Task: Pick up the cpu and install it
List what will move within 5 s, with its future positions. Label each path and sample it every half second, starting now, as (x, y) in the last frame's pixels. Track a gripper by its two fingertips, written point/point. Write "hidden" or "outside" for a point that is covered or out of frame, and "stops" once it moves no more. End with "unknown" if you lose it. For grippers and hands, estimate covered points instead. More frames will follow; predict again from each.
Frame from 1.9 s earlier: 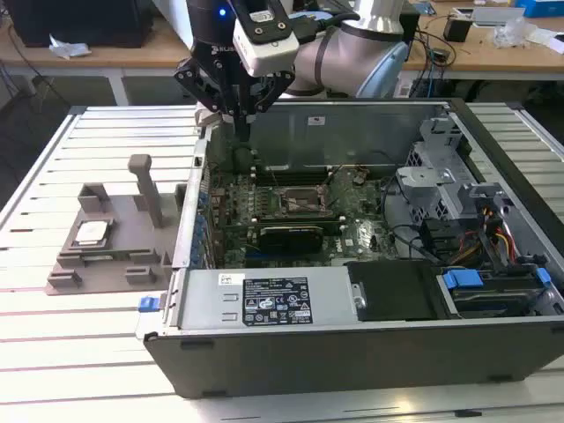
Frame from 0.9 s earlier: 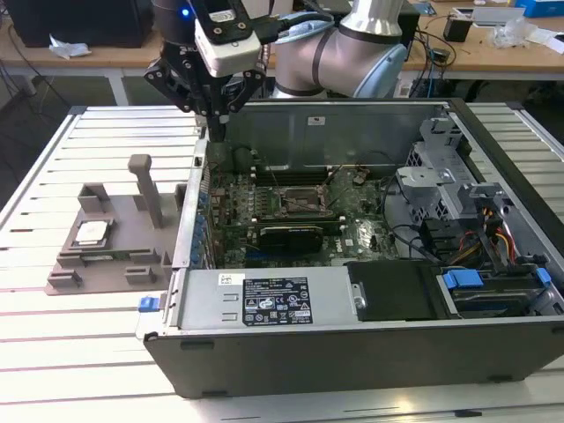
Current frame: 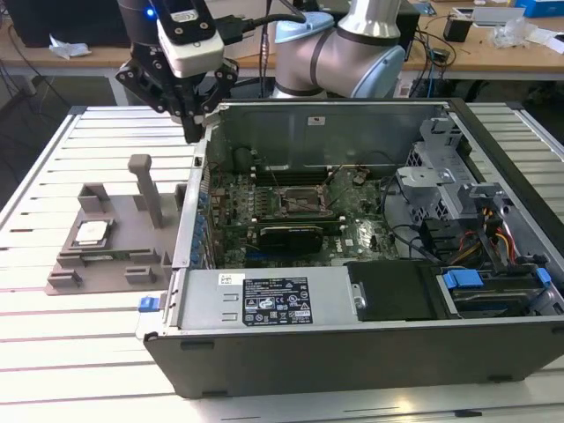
gripper: (197, 138)/(196, 138) (186, 138)/(186, 138) (177, 138)/(177, 138) (169, 138)/(168, 138) (161, 139)/(160, 139) (149, 139)/(148, 139) (137, 139)/(136, 139) (127, 139)/(126, 139) (117, 139)/(116, 139) (109, 139)/(109, 139) (101, 139)/(101, 139)

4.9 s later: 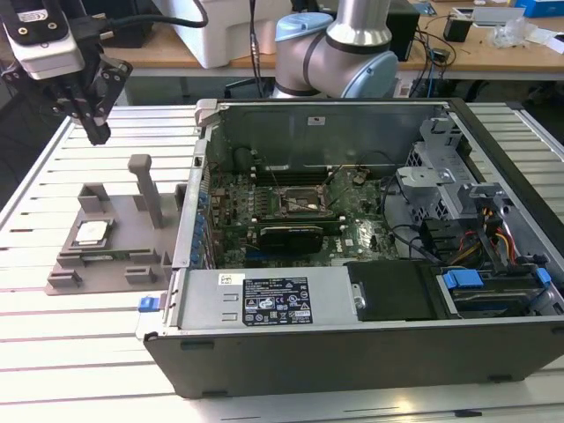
gripper: (103, 139)/(103, 139) (93, 140)/(92, 140) (82, 139)/(81, 139) (71, 137)/(70, 137) (60, 136)/(60, 136) (45, 136)/(44, 136) (32, 136)/(31, 136) (25, 136)/(24, 136) (25, 136)/(24, 136) (24, 136)/(24, 136) (30, 137)/(18, 136)

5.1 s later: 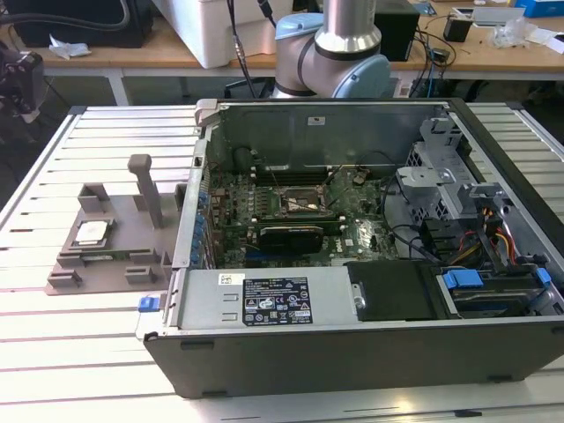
gripper: (33, 137)/(15, 136) (41, 135)/(4, 135) (42, 136)/(1, 135) (45, 140)/(3, 140) (47, 143)/(6, 143) (49, 146)/(8, 146) (50, 149)/(10, 149) (52, 152)/(11, 152) (54, 155)/(14, 155) (55, 158)/(16, 159) (57, 161)/(18, 161)

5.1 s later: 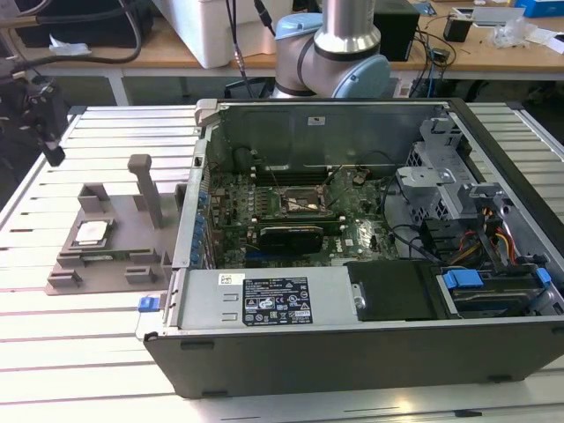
gripper: (57, 162)/(18, 162) (59, 164)/(20, 164) (60, 166)/(21, 167) (62, 169)/(23, 170) (63, 171)/(25, 172) (64, 174)/(26, 175) (66, 177)/(28, 177) (67, 179)/(30, 180) (69, 181)/(31, 182) (70, 183)/(33, 184) (71, 186)/(34, 186)

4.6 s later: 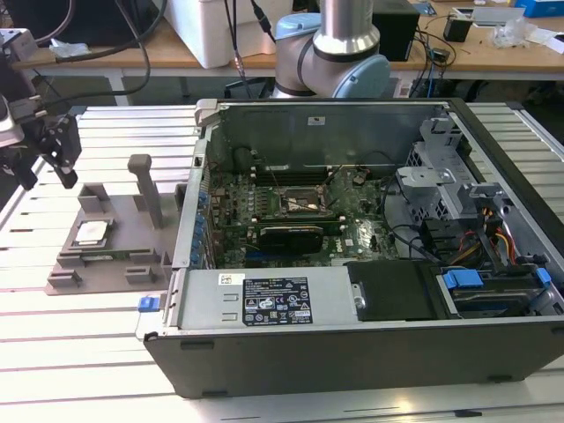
gripper: (70, 184)/(33, 184) (71, 186)/(35, 186) (72, 188)/(36, 188) (74, 190)/(37, 190) (75, 192)/(39, 192) (77, 194)/(41, 194) (79, 197)/(43, 197) (80, 200)/(45, 200) (81, 201)/(46, 201) stops

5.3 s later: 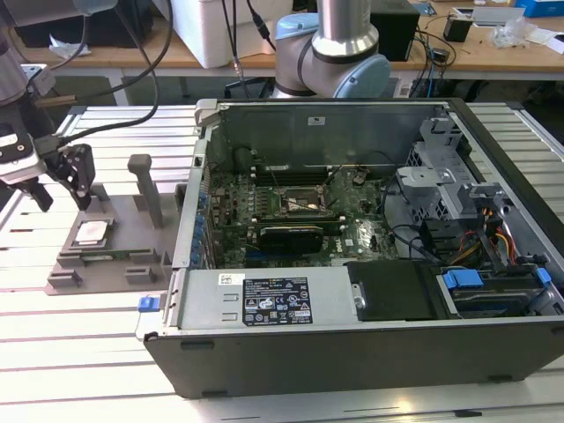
gripper: (84, 205)/(49, 206) (85, 207)/(50, 208) (86, 209)/(51, 209) (87, 211)/(52, 211) (88, 212)/(54, 212) (89, 213)/(54, 214) (89, 213)/(55, 214) (90, 213)/(57, 213) stops

